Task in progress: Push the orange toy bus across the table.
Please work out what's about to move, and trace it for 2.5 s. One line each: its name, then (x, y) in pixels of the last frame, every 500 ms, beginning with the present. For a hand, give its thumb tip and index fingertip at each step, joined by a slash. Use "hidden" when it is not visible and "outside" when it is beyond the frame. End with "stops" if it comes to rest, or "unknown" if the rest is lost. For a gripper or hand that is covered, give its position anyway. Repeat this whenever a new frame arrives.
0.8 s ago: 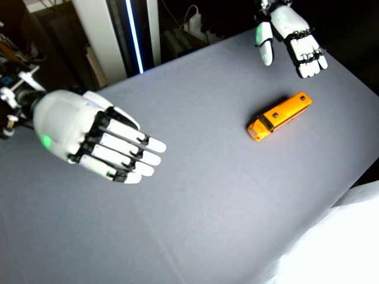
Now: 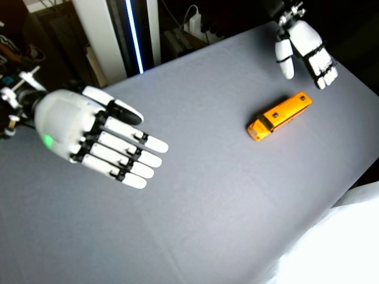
orange toy bus: (280, 116) (276, 119) (260, 128) (239, 141) (214, 157) (195, 169)
left robot hand: (141, 120)/(166, 149) (143, 119)/(169, 147) (143, 120)/(168, 148) (143, 120)/(168, 149) (139, 112)/(166, 138) (123, 78)/(156, 94)
right robot hand: (290, 78)/(322, 88) (276, 88)/(309, 101) (259, 94)/(292, 110) (247, 94)/(279, 115) (247, 81)/(284, 99) (264, 37)/(324, 39)

